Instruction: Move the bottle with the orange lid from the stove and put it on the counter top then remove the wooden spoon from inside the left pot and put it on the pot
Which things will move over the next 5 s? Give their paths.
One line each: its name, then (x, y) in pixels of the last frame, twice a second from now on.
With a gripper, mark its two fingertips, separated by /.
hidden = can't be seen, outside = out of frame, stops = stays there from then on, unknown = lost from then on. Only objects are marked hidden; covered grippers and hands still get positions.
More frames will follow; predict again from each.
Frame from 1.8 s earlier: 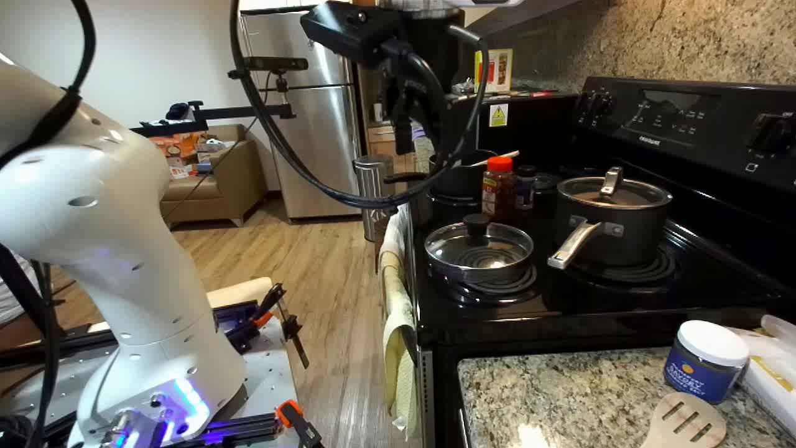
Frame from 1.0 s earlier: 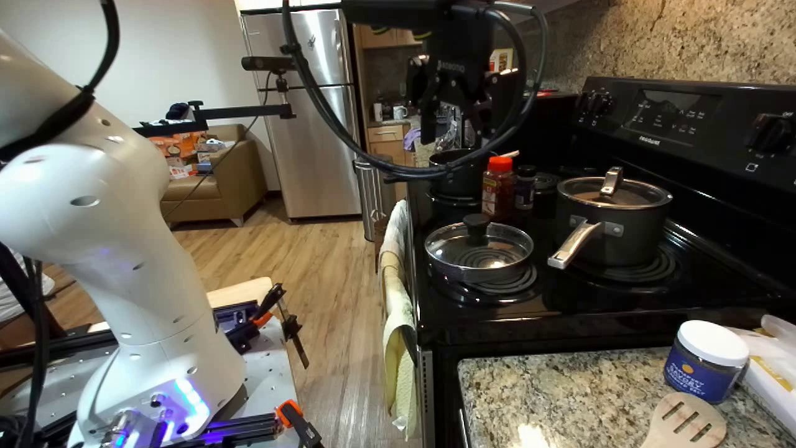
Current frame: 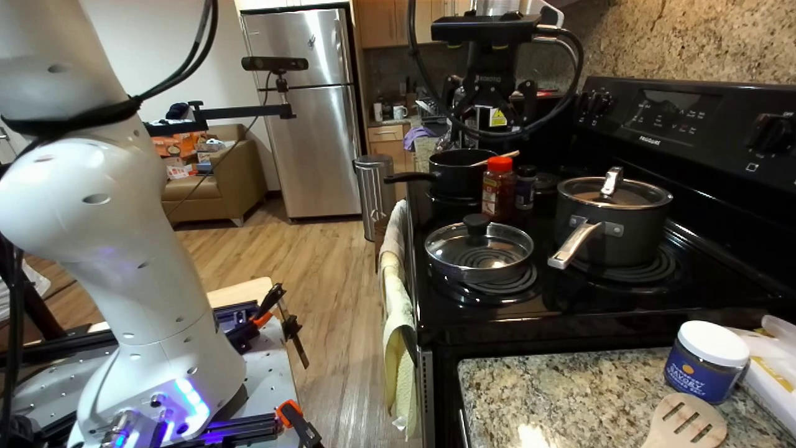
spice bottle with orange lid: (499, 189) (499, 189) (499, 189) (499, 189) (499, 189) (499, 189) (499, 189) (490, 182) (477, 169) (472, 176) (464, 177)
gripper: (505, 150)/(457, 142) (507, 150)/(459, 142) (490, 153)/(452, 146) (497, 154)/(468, 146) (503, 162)/(475, 154) (513, 164)/(484, 157) (511, 171)/(492, 166) (506, 166)/(488, 161) (490, 144)/(471, 140) (497, 146)/(479, 139) (469, 158)/(456, 146)

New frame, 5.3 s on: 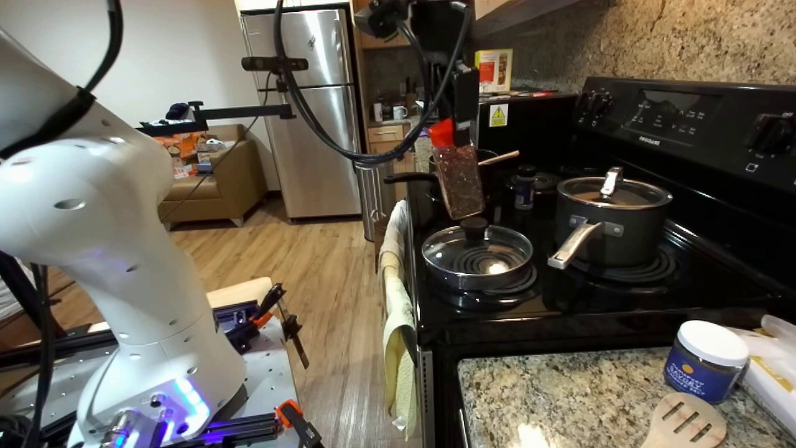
spice bottle with orange lid: (456, 169) (452, 168) (479, 178) (502, 211) (535, 251) (547, 269) (550, 287) (555, 330) (561, 372) (565, 392) (566, 395)
gripper: (461, 146)/(449, 134) (456, 144)/(442, 134) (482, 141)/(472, 131) (502, 169)/(499, 150) (551, 226)/(536, 201) (557, 240)/(541, 215) (553, 257)/(538, 229) (550, 333)/(535, 297) (582, 373)/(554, 334) (604, 389)/(558, 331) (627, 352)/(569, 294)

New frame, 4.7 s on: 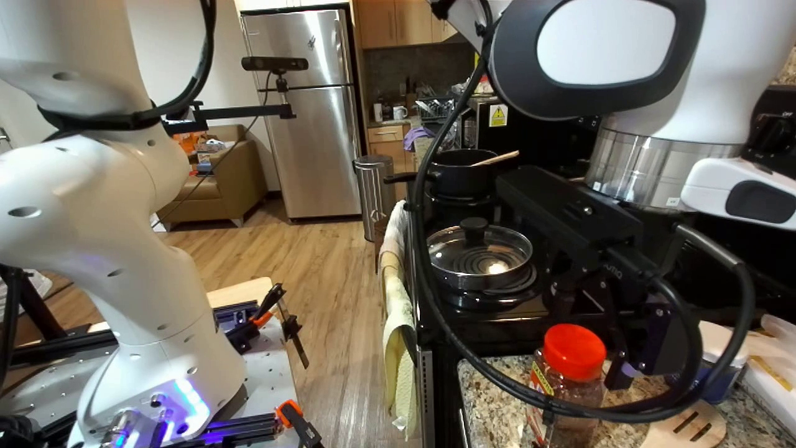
gripper: (612, 385)/(560, 322) (626, 292)/(564, 247) (573, 199)/(517, 184) (571, 199)/(515, 185) (628, 138)/(552, 147) (614, 101)/(551, 117) (596, 110)/(544, 122) (599, 103)/(549, 117) (579, 111)/(544, 123) (538, 129)/(517, 138) (512, 143)/(500, 148)

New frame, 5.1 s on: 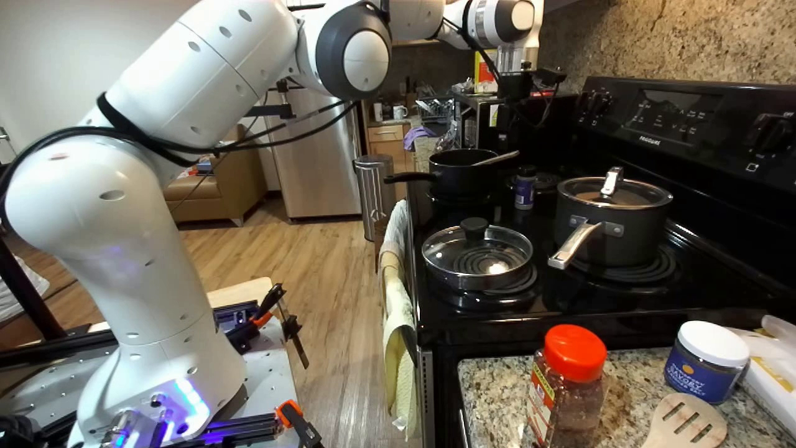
wooden spoon: (479, 164) (479, 164) (479, 164) (479, 164) (481, 163) (481, 163) (481, 162) (482, 161) (482, 159) (483, 156) (485, 143)
gripper: (514, 144)/(504, 150) (525, 147)/(515, 156) (523, 151)/(512, 160) (522, 151)/(508, 159) (519, 157)/(511, 161) (521, 156)/(512, 161) (526, 149)/(510, 158) (524, 149)/(511, 157) (520, 154)/(515, 157) (524, 147)/(519, 151) (530, 131)/(525, 134)

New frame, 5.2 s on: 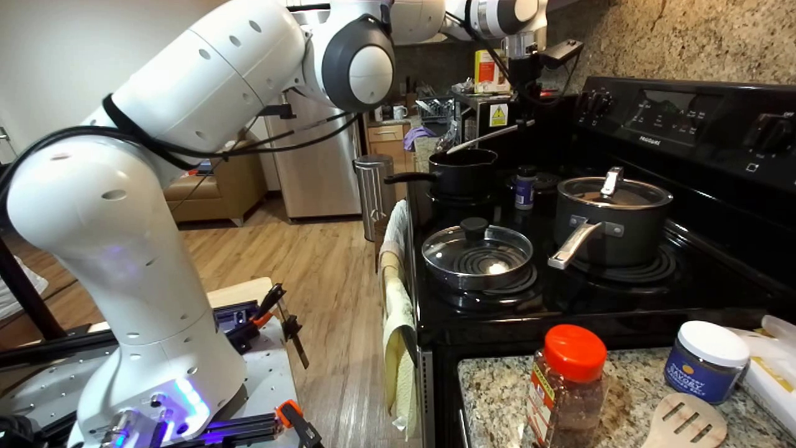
wooden spoon: (486, 138) (479, 133) (465, 149) (458, 155) (451, 161) stops
gripper: (528, 128)/(523, 132) (521, 127)/(517, 131) (507, 149)/(502, 152) (496, 159)/(492, 161) (494, 160)/(489, 164) (505, 152)/(495, 160) (537, 121)/(525, 130) (562, 101)/(545, 112) (568, 99)/(549, 111) (593, 94)/(561, 109) (601, 83)/(567, 102)

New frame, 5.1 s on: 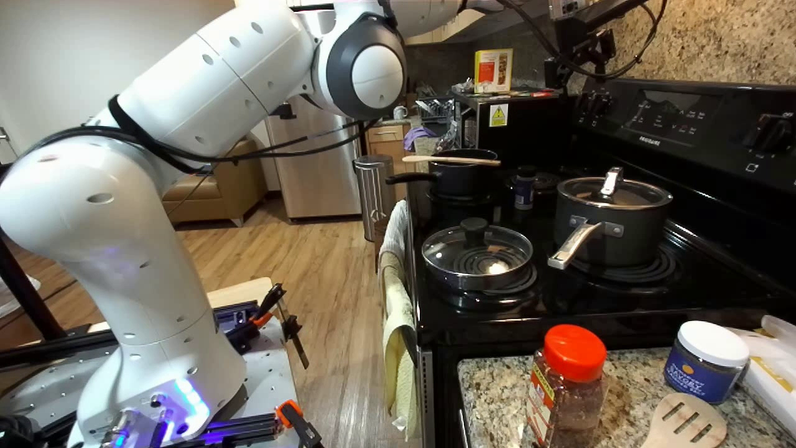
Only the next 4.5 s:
gripper: (601, 83)/(567, 102) (618, 85)/(576, 103) (607, 105)/(563, 117) (611, 105)/(566, 118) (622, 95)/(575, 107) (612, 116)/(571, 119) (616, 107)/(579, 107) (617, 106)/(580, 106) (600, 140)/(566, 137) (585, 163)/(555, 156)

